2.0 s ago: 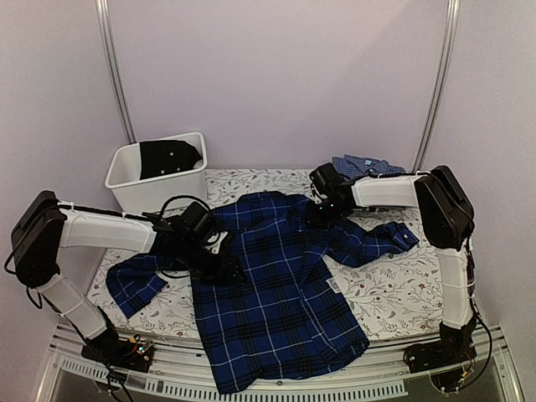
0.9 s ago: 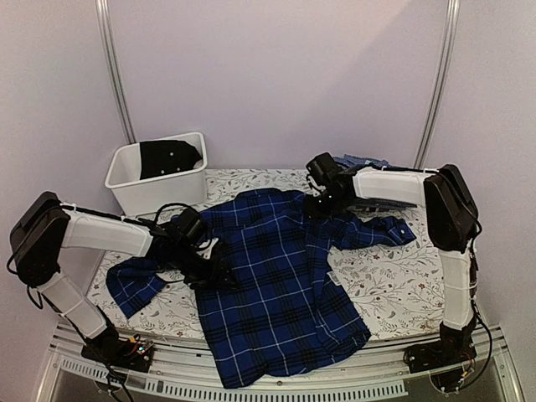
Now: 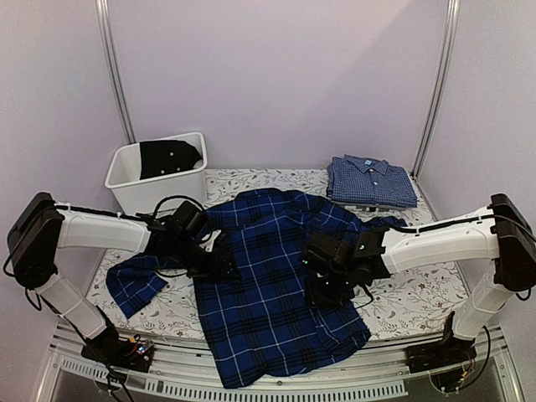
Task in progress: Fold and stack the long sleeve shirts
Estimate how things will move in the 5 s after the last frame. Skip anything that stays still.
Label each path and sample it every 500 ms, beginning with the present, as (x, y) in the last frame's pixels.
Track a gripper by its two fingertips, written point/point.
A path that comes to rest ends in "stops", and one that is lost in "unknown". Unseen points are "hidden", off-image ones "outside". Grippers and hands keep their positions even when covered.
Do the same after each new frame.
robot's left gripper: (222, 280)/(241, 278) (222, 280)/(241, 278) (222, 285)/(241, 283) (226, 285)/(244, 283) (231, 291)/(249, 289) (221, 295)/(238, 292) (215, 294)/(232, 291) (208, 294)/(227, 290) (205, 290)/(225, 287) (204, 284)/(224, 281) (176, 256)/(197, 248)
robot's right gripper: (306, 301)/(323, 298) (326, 301)/(326, 301) (375, 280)/(375, 280) (375, 289)/(392, 288) (323, 273)/(343, 272) (336, 316)/(356, 315) (347, 302)/(367, 304) (337, 216)/(349, 221) (325, 230)/(335, 234) (343, 229)/(352, 234) (347, 216)/(360, 219)

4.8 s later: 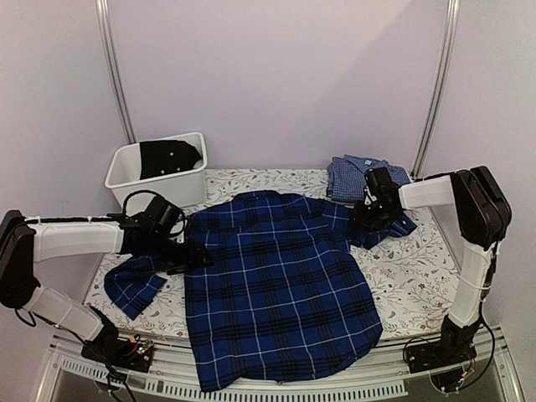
dark blue plaid shirt: (268, 282) (268, 282) (268, 282) (268, 282) (268, 282) (270, 282) (275, 281) (278, 281) stops
robot's left gripper: (192, 269)/(212, 263) (148, 257)/(166, 243) (126, 297)/(141, 275) (125, 307)/(138, 286) (128, 302)/(132, 298) (138, 275)/(139, 274) (171, 225)/(172, 225) (202, 225)/(203, 225) (212, 228)/(212, 228) (217, 226)/(218, 226) (198, 214)/(216, 212)
robot's right gripper: (351, 221)/(361, 225) (330, 200)/(345, 203) (308, 205)/(324, 206) (301, 211)/(318, 212) (300, 213)/(316, 214) (285, 215)/(301, 215) (260, 219)/(278, 214) (250, 217)/(270, 207) (206, 238)/(229, 220) (208, 247)/(222, 236) (217, 231)/(219, 230)

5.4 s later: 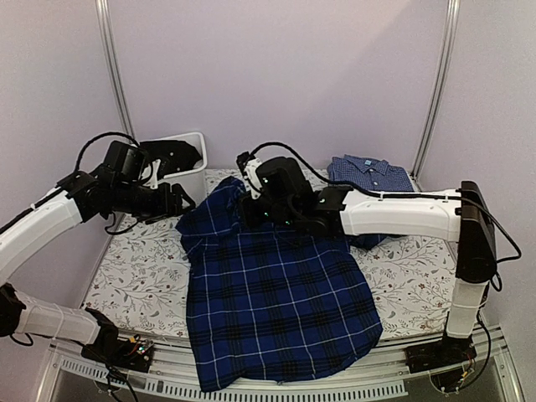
dark blue plaid shirt: (281, 278) (285, 278) (287, 277) (287, 277) (287, 277) (289, 276) (292, 274) (297, 273) (299, 274) stops
robot's left gripper: (174, 212)/(195, 206) (173, 237)/(192, 231) (184, 298)/(199, 294) (191, 360)/(206, 360) (204, 373)/(211, 373) (203, 367)/(203, 367) (231, 351)/(231, 351) (266, 346)/(267, 346) (257, 305)/(269, 304) (223, 233)/(228, 231) (233, 225)/(236, 224)
robot's right gripper: (239, 201)/(241, 201) (280, 176)/(282, 175) (294, 172)/(295, 172) (293, 176)/(294, 176) (293, 173)/(295, 173) (291, 159)/(293, 159) (300, 149)/(302, 149) (316, 154)/(317, 154) (327, 162)/(328, 162) (336, 162)/(338, 162) (346, 165)/(347, 165)

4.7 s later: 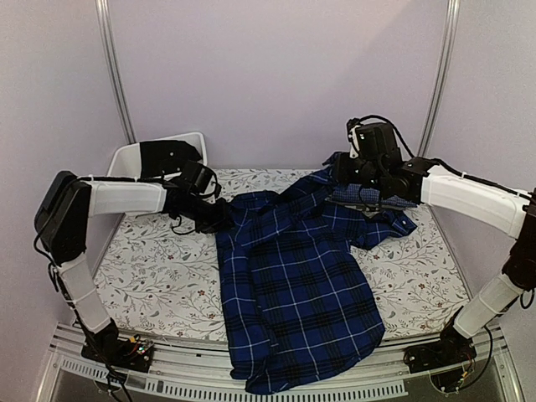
dark blue plaid shirt: (299, 275) (299, 278) (295, 274) (291, 268) stops
robot's left gripper: (230, 226)/(233, 225) (234, 229)/(237, 228) (246, 209)/(249, 209) (242, 198)/(255, 196) (245, 226)/(255, 226) (241, 298)/(254, 303) (238, 325)/(251, 332) (239, 331)/(239, 332) (235, 323)/(235, 323) (229, 327)/(236, 332) (231, 285)/(239, 287)
robot's right gripper: (337, 164)/(339, 164) (345, 172)/(347, 173) (337, 206)/(339, 206) (309, 220)/(331, 219) (285, 216)/(300, 216) (254, 216)/(267, 215) (244, 217)/(255, 216) (237, 221)/(248, 220) (235, 225)/(244, 225) (242, 236)/(251, 235) (245, 226)/(256, 225)

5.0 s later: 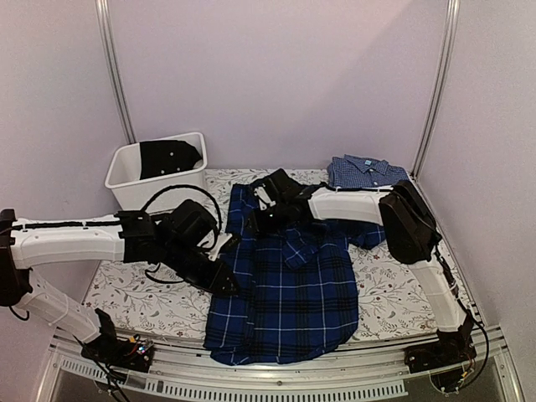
robot's left gripper: (231, 290)/(240, 292) (241, 251)/(248, 250) (245, 251)/(252, 251) (250, 241)/(259, 240) (241, 215)/(249, 212) (227, 215)/(235, 211) (224, 233)/(232, 229) (216, 240)/(225, 236) (224, 247)/(232, 242) (243, 255)/(253, 250) (252, 257)/(252, 256)
robot's right gripper: (245, 229)/(256, 228) (263, 203)/(280, 199) (294, 223)/(311, 216) (303, 231)/(307, 229) (290, 186)/(290, 186) (287, 278)/(301, 269) (259, 251)/(276, 244) (238, 266)/(259, 256) (255, 266)/(258, 265) stops

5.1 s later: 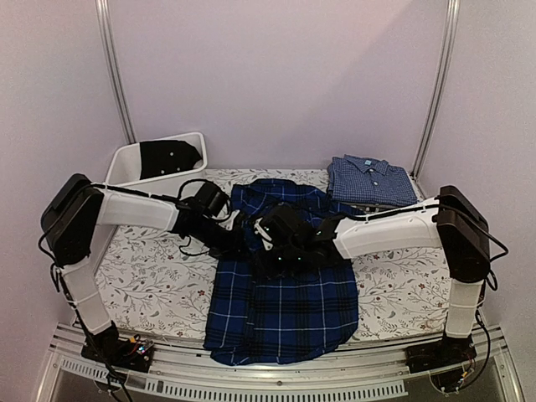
robot's left gripper: (251, 257)/(251, 257) (244, 256)/(244, 256) (232, 290)/(232, 290) (217, 300)/(230, 307) (197, 280)/(211, 281) (205, 300)/(210, 301) (209, 302)/(214, 302) (192, 307)/(206, 307) (188, 301)/(206, 302) (200, 305)/(206, 305) (210, 306)/(210, 306)
robot's right gripper: (252, 265)/(261, 261) (266, 230)/(285, 227) (270, 231)/(288, 230) (266, 238)/(284, 237) (260, 235)/(277, 233) (262, 240)/(278, 238) (274, 252)/(289, 251) (270, 251)/(282, 253) (269, 252)/(281, 255) (269, 253)/(281, 257) (273, 248)/(275, 250)

